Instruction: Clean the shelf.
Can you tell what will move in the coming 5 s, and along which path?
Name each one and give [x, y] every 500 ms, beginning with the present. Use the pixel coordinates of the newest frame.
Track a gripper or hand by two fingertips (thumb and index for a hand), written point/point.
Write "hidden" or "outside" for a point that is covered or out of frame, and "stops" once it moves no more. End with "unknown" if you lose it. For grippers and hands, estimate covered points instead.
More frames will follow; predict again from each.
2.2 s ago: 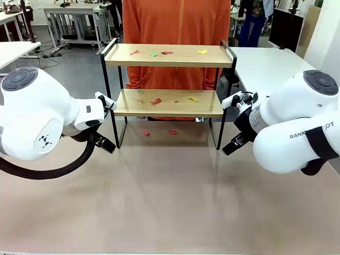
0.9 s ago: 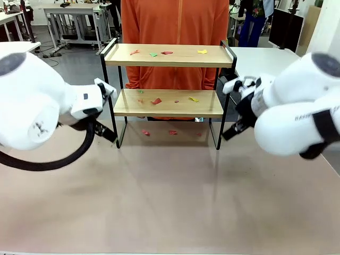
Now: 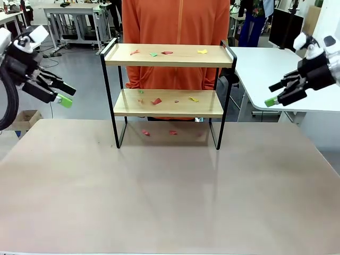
turquoise microfiber duster: [200, 120] [200, 120] [200, 120] [200, 120] [200, 120] [200, 120] [200, 120] [200, 120] [206, 91] [226, 75] [245, 68]
hand on the right: outside outside outside outside outside outside outside outside [209, 89]/[210, 98] [230, 77]/[229, 90] [251, 65]/[249, 82]
robot's left gripper: [71, 106]/[75, 93] [66, 112]/[73, 99] [66, 111]/[73, 97] [64, 100]/[69, 90] [65, 105]/[73, 91] [63, 101]/[71, 87] [60, 95]/[69, 82] [59, 93]/[67, 80] stops
robot's right gripper: [269, 92]/[265, 105] [267, 96]/[267, 110] [268, 95]/[268, 110] [270, 95]/[270, 104] [274, 93]/[273, 102] [276, 91]/[276, 100] [279, 88]/[280, 97] stops

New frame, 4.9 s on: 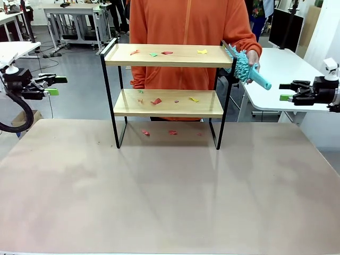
robot's right gripper: [279, 88]/[280, 97] [279, 88]/[280, 97] [279, 88]/[280, 97] [299, 68]/[299, 76] [307, 45]/[301, 49] [301, 56]/[287, 56] [299, 56]/[285, 56] [294, 55]/[275, 54] [280, 66]/[259, 66] [274, 78]/[254, 78] [264, 85]/[259, 85]

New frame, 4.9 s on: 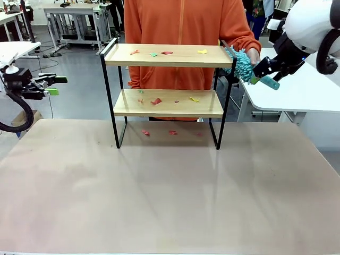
turquoise microfiber duster: [246, 66] [246, 66] [249, 66] [252, 68] [252, 69] [252, 70] [266, 77] [296, 106] [305, 138] [284, 172] [284, 172]
hand on the right: [253, 64]/[251, 81] [254, 64]/[252, 81] [256, 64]/[254, 81] [262, 61]/[266, 67] [249, 74]/[253, 83] outside outside outside outside outside outside
robot's right gripper: [267, 85]/[256, 85] [267, 84]/[260, 84] [269, 84]/[266, 84] [271, 85]/[268, 84] [270, 86]/[267, 86] [270, 86]/[267, 86] [288, 90]/[285, 91] outside outside outside outside

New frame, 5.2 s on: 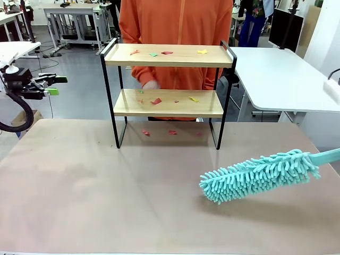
turquoise microfiber duster: [284, 172] [284, 172] [284, 172] [284, 172] [254, 152] [217, 127] [188, 107] [184, 105] [164, 100] [153, 96] [145, 92]
hand on the left: [160, 90]/[158, 98] [180, 86]/[176, 94] [195, 83]/[191, 92] [195, 83]/[192, 92] [190, 80]/[187, 88] [184, 76]/[180, 83] outside outside outside outside outside
robot's right gripper: outside outside outside outside outside [283, 128]/[283, 130] [231, 115]/[228, 116] [225, 115]/[222, 116] [201, 114]/[197, 115] [174, 105]/[169, 105] [153, 102]/[148, 101]

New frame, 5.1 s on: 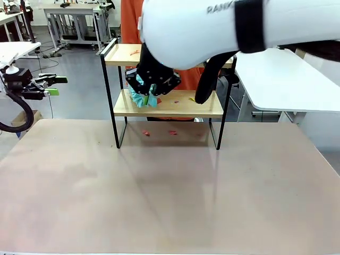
turquoise microfiber duster: [143, 91] [137, 89] [135, 84] [130, 84] [126, 88] [124, 92] [124, 95] [128, 97] [144, 99] [166, 101] [191, 102]
robot's right gripper: [150, 103]/[146, 102] [140, 105]/[137, 105] [137, 100]/[133, 99] [130, 103]/[125, 103] [119, 108]/[115, 107] [116, 118]/[112, 118] [111, 120]/[107, 119] [117, 122]/[113, 121] [134, 131]/[130, 130] [161, 132]/[158, 131] [187, 134]/[184, 133]

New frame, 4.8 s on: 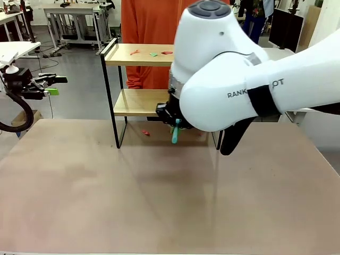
turquoise microfiber duster: [181, 101] [205, 103] [213, 103] [207, 94] [185, 93] [190, 115] [203, 144] [241, 175] [254, 184] stops
robot's right gripper: [177, 133]/[173, 132] [204, 137]/[200, 136] [214, 136]/[210, 135] [205, 120]/[201, 119] [188, 117]/[185, 115] [193, 127]/[190, 125] [244, 158]/[242, 158] [307, 187]/[307, 188] [321, 198]/[320, 199] stops

